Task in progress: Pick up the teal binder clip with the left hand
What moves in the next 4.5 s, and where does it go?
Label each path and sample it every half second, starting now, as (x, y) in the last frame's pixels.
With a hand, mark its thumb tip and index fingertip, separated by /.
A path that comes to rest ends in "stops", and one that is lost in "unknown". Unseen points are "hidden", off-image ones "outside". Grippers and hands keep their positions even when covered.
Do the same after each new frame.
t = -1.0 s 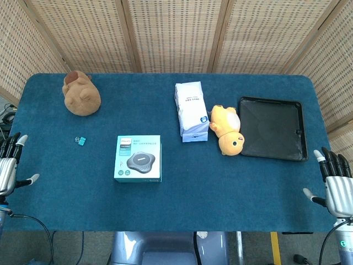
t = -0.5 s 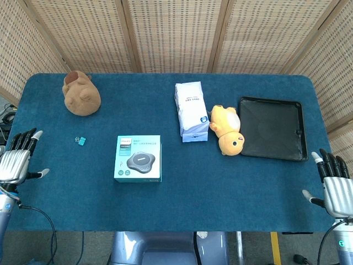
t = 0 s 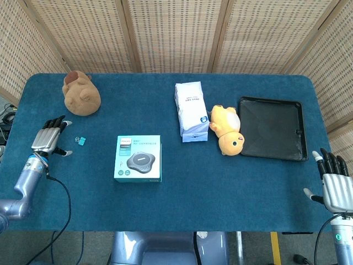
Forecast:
teal binder clip: (81, 141) (81, 141) (81, 141) (81, 141) (81, 141) (83, 141) (98, 151) (111, 158) (114, 161) (115, 161)
left robot hand: (72, 152)/(71, 123) (80, 149)/(80, 129) (81, 148)/(81, 132) (81, 146)/(82, 135) (82, 146)/(82, 137) (83, 146)/(84, 136) (98, 157)/(100, 146) (111, 163)/(114, 153) (114, 168)/(117, 148) (91, 159)/(89, 123)
right robot hand: (305, 189)/(314, 152) (305, 189)/(314, 152) (305, 188)/(315, 151) (306, 188)/(316, 151) (308, 188)/(317, 151) (308, 188)/(318, 151) stops

